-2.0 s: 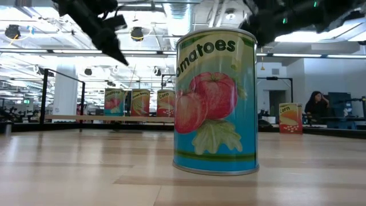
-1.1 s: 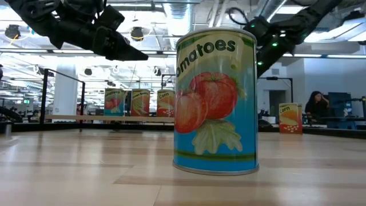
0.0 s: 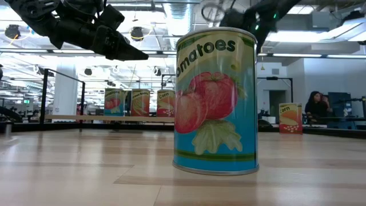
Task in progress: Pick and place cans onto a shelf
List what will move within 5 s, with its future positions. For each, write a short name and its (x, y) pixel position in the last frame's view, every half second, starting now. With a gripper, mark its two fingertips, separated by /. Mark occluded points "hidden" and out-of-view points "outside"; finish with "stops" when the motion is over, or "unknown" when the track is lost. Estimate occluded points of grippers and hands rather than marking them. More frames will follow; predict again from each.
peaches can: hidden hidden (145, 104) (139, 108) (133, 112) (132, 112) (133, 112) (133, 112) (133, 112) (134, 111) (127, 102)
robot's left gripper: (148, 57)/(148, 57) (148, 57)/(148, 57) (147, 59)/(147, 59) (147, 59)/(147, 59) (146, 60)/(146, 60) (144, 51)/(144, 51) (128, 67)/(126, 66) (134, 73)/(127, 74) (130, 77)/(122, 79) (143, 93)/(139, 94) (133, 68)/(132, 68)
robot's right gripper: (226, 92)/(226, 92) (189, 66)/(189, 66) (142, 83)/(142, 83) (136, 76)/(137, 76) (170, 67)/(170, 67) (203, 65)/(203, 65) (214, 67)/(214, 67) stops

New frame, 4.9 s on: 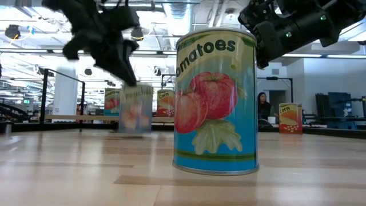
peaches can: (136, 109) (90, 77) (80, 91) (84, 93) (89, 96) (87, 98) (92, 99) (94, 100) (94, 100) (90, 101) (90, 101)
robot's left gripper: (135, 83)/(135, 83) (90, 59)/(90, 59) (80, 76)/(80, 76) (85, 79)/(85, 79) (89, 82)/(89, 82) (86, 88)/(86, 88) (88, 78)/(87, 78) (95, 74)/(95, 74) (101, 85)/(101, 85) (94, 86)/(94, 86) (99, 86)/(99, 86)

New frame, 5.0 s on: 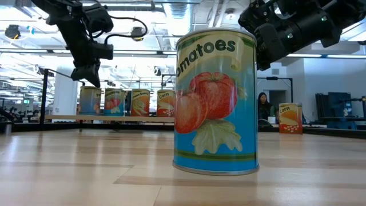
robot's left gripper: (99, 86)/(99, 86) (94, 86)/(94, 86) (97, 83)/(97, 83) (91, 87)/(91, 87) (91, 86)/(91, 86) (94, 83)/(94, 83) (93, 89)/(93, 89) (94, 85)/(94, 85) (121, 74)/(121, 74) (135, 51)/(135, 51) (106, 57)/(105, 57)
robot's right gripper: (216, 72)/(216, 72) (218, 74)/(217, 74) (218, 74)/(217, 74) (218, 74)/(217, 74) (218, 75)/(218, 75) (218, 75)/(218, 75) (218, 75)/(218, 75) (218, 75)/(218, 75) (212, 66)/(212, 66) (205, 75)/(205, 75) (204, 73)/(204, 73)

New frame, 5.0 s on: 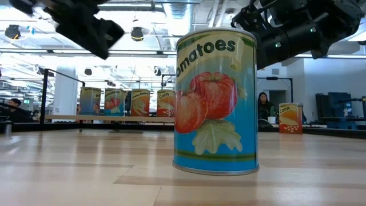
peaches can: hidden hidden hidden hidden (59, 82) (84, 84) (96, 88) (90, 90) (86, 91) stops
robot's left gripper: (106, 57)/(105, 57) outside outside outside (26, 47)/(26, 47) (96, 61)/(96, 61) (98, 70)/(98, 70) (89, 74)/(89, 74) (84, 75)/(84, 75) (83, 75)/(83, 75) (86, 75)/(86, 75)
robot's right gripper: (204, 73)/(204, 73) (204, 74)/(204, 74) (203, 78)/(203, 78) (202, 78)/(202, 78) (202, 78)/(202, 78) (202, 79)/(203, 79) (202, 79)/(203, 79) (203, 80)/(203, 80) stops

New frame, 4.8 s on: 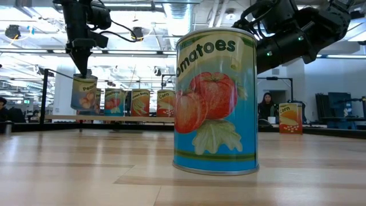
peaches can: (84, 92) (87, 96) (89, 98) (88, 99) (87, 99) (85, 99) stops
robot's left gripper: (84, 75)/(84, 75) (88, 79)/(88, 79) (87, 83)/(87, 83) (94, 79)/(94, 79) (89, 87)/(89, 87) (83, 86)/(83, 86) (83, 86)/(83, 86) (95, 66)/(95, 66) (125, 45)/(125, 45) (124, 43)/(124, 43) (124, 46)/(124, 46)
robot's right gripper: (204, 82)/(204, 82) (204, 82)/(204, 82) (204, 82)/(204, 82) (204, 82)/(204, 82) (204, 83)/(204, 83) (204, 83)/(205, 83) (204, 83)/(205, 83) (207, 88)/(207, 88) (222, 56)/(222, 56) (251, 87)/(252, 87) (276, 97)/(284, 95)

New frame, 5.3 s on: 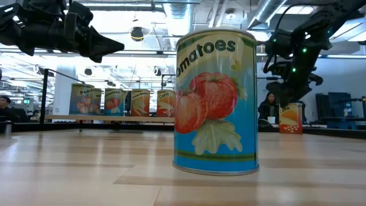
corn can: (290, 118) (293, 118) (255, 82) (217, 46) (181, 26) (158, 75) (163, 90) (162, 100) stops
robot's left gripper: (124, 47)/(124, 47) (124, 48)/(124, 48) (124, 51)/(124, 51) (124, 51)/(124, 51) (124, 51)/(124, 51) (124, 53)/(124, 53) (123, 54)/(123, 54) (123, 54)/(123, 54) stops
robot's right gripper: (281, 107)/(289, 104) (283, 107)/(283, 107) (253, 70)/(253, 70) (227, 0)/(227, 0) (174, 1)/(174, 1) (153, 57)/(153, 57) (158, 74)/(158, 74) (156, 85)/(156, 85) (157, 86)/(158, 85) (160, 65)/(160, 64) (165, 46)/(165, 46)

